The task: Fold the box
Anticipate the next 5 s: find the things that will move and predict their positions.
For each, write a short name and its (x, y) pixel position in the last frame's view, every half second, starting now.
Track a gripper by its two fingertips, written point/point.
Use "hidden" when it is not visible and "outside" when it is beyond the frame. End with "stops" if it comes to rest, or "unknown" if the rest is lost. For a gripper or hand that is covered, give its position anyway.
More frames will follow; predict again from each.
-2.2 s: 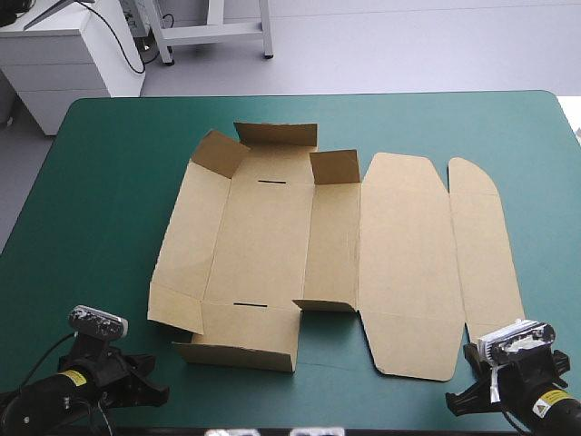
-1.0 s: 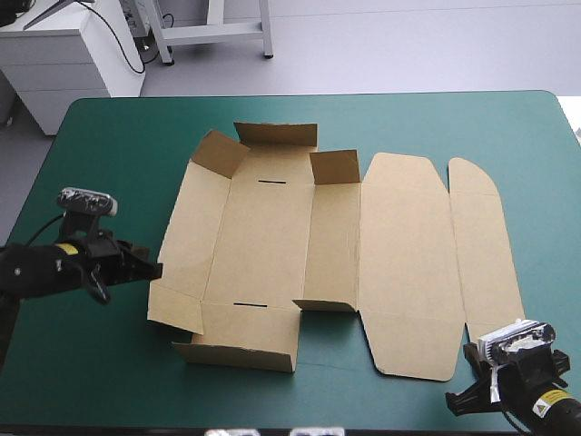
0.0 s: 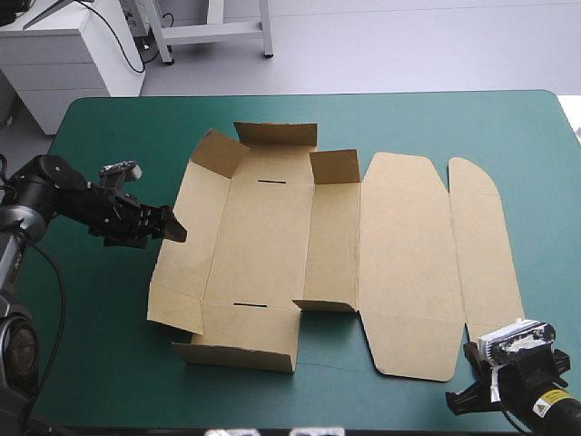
brown cardboard box: (334, 257) (334, 257) (335, 257) (341, 248) (362, 254) (373, 283) (358, 298) (335, 302) (321, 300) stops
left gripper: (186, 238)/(167, 249) (197, 265)/(177, 277) (199, 265)/(188, 272) (205, 237)/(202, 240) (232, 203)/(228, 203) (265, 194)/(263, 190) (279, 189)/(277, 184) (265, 192)/(263, 188) (257, 185)/(255, 181) (257, 180)/(255, 176) (258, 185)/(255, 181)
right gripper: (464, 347)/(468, 343) (464, 347)/(468, 343) (464, 347)/(468, 343) (464, 347)/(468, 343) (464, 347)/(468, 343) (464, 346)/(468, 342) (465, 341)/(469, 337) (470, 332)/(474, 328) (475, 316)/(480, 311) (473, 274)/(477, 269) (458, 230)/(462, 225)

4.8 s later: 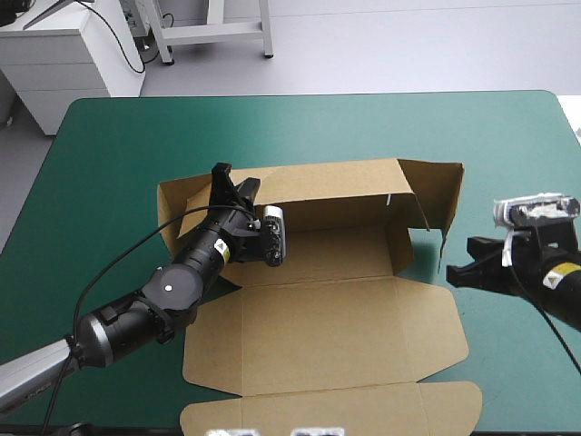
left gripper: (259, 183)/(256, 179) (258, 187)/(255, 184) (257, 192)/(254, 188) (255, 194)/(252, 190) (254, 192)/(251, 188) (252, 191)/(250, 187) (252, 190)/(249, 186) (252, 190)/(249, 186) (255, 190)/(252, 187) (274, 204)/(271, 199) (300, 224)/(296, 218)
right gripper: (467, 243)/(470, 238) (448, 215)/(452, 211) (429, 187)/(433, 184) (417, 182)/(421, 180) (411, 201)/(414, 198) (403, 221)/(406, 217) (394, 232)/(396, 228) (384, 249)/(385, 245) (366, 256)/(368, 251) (362, 254)/(366, 248) (366, 251)/(373, 243)

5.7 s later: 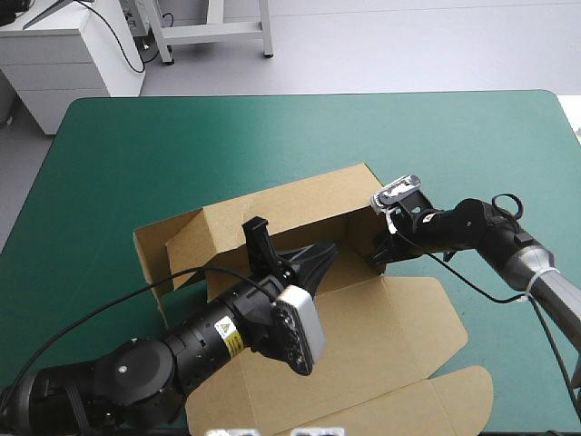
brown cardboard box: (322, 313) (321, 313) (321, 313) (330, 309) (333, 304) (333, 299) (332, 294) (335, 292) (340, 292) (346, 291) (356, 275)
left gripper: (337, 252)/(333, 243) (240, 224)/(238, 221) (142, 196)/(144, 199) (112, 193)/(115, 197) (112, 194)/(115, 198) (114, 193)/(117, 197) (116, 192)/(119, 197) (116, 192)/(119, 196) (115, 192)/(118, 196) (113, 192)/(116, 196) (107, 200)/(110, 204)
right gripper: (371, 246)/(382, 236) (371, 246)/(382, 236) (371, 246)/(382, 236) (383, 243)/(392, 236) (383, 227)/(396, 221) (375, 206)/(396, 200) (368, 185)/(396, 179) (368, 179)/(395, 173) (374, 183)/(393, 178) (379, 187)/(391, 183) (401, 169)/(409, 166)

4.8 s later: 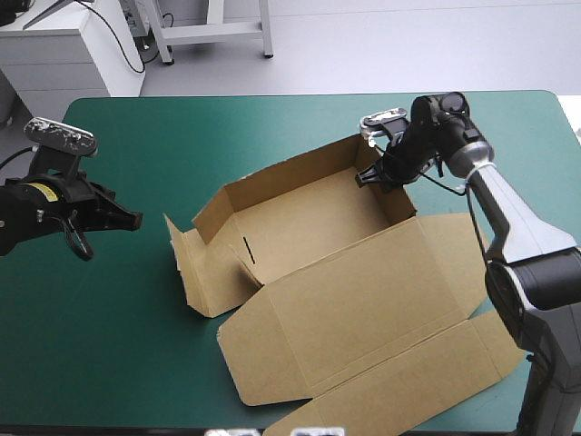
brown cardboard box: (349, 291) (364, 257) (362, 243) (370, 243) (373, 241) (368, 240) (370, 240) (371, 240) (352, 227) (330, 210) (325, 220)
left gripper: (113, 192)/(115, 196) (101, 209)/(103, 212) (162, 225)/(164, 229) (202, 206)/(203, 210) (228, 191)/(229, 196) (235, 180)/(236, 185) (245, 183)/(246, 188) (256, 194)/(257, 200) (252, 164)/(252, 170) (243, 141)/(244, 146) (227, 139)/(231, 141)
right gripper: (382, 189)/(389, 185) (423, 146)/(431, 143) (439, 135)/(446, 132) (443, 133)/(450, 130) (442, 133)/(449, 130) (437, 132)/(444, 129) (436, 132)/(443, 129) (433, 133)/(440, 130) (418, 130)/(425, 128) (400, 127)/(407, 126) (394, 134)/(402, 133)

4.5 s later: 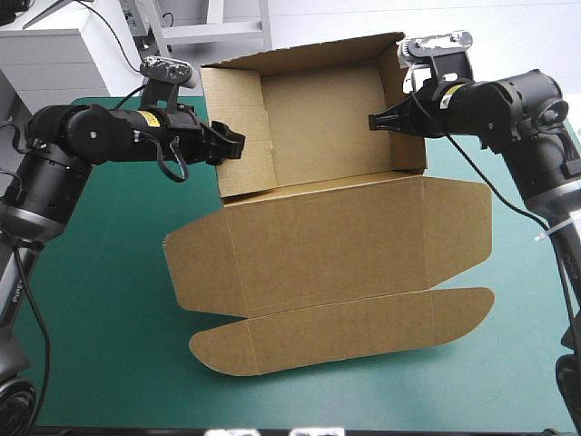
brown cardboard box: (328, 209) (325, 221) (325, 266) (320, 289) (314, 297) (309, 299) (307, 297) (307, 297) (307, 297) (307, 297) (315, 300)
left gripper: (242, 139)/(243, 144) (226, 139)/(230, 141) (227, 176)/(234, 176) (228, 200)/(236, 200) (226, 207)/(234, 207) (216, 200)/(250, 209) (211, 177)/(241, 182) (185, 216)/(206, 220) (153, 272)/(166, 277) (121, 328)/(125, 333) (119, 333)/(123, 338)
right gripper: (399, 126)/(406, 125) (394, 135)/(401, 134) (384, 168)/(391, 167) (374, 193)/(382, 192) (369, 203)/(376, 202) (341, 212)/(383, 201) (345, 193)/(384, 182) (349, 187)/(385, 176) (350, 185)/(386, 175) (352, 183)/(387, 174) (358, 189)/(384, 182)

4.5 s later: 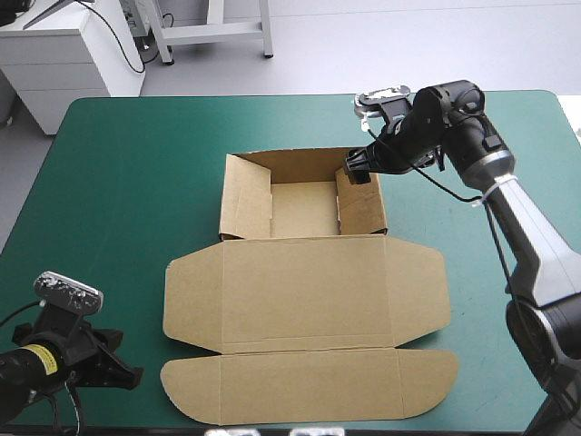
brown cardboard box: (307, 297) (316, 300) (325, 303) (339, 300) (388, 260) (465, 232) (509, 220) (513, 226) stops
left gripper: (118, 332)/(122, 338) (120, 333)/(123, 338) (121, 333)/(125, 338) (123, 333)/(126, 337) (125, 326)/(129, 330) stops
right gripper: (352, 183)/(387, 173) (359, 189)/(384, 182) (365, 196)/(380, 191) (377, 197)/(384, 194) (431, 158)/(438, 156) (534, 152)/(541, 153) outside outside (573, 163)/(579, 173) outside (547, 116)/(559, 120)

